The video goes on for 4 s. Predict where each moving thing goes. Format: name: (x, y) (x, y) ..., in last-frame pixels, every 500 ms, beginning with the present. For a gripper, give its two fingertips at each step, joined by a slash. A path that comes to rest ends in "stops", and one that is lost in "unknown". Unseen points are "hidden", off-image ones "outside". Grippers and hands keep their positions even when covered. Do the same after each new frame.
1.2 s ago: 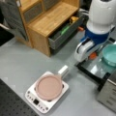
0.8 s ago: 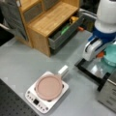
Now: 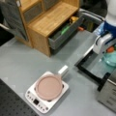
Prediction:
orange toy carrot: (111, 49) hidden hidden (114, 58) (111, 58) (111, 58) stops
gripper: (111, 47)/(105, 51) outside/(113, 51) outside/(114, 53) outside/(108, 54) (114, 48)/(106, 55) (101, 43)/(93, 51) (86, 41)/(86, 50) (80, 43)/(84, 53) (74, 42)/(85, 52)

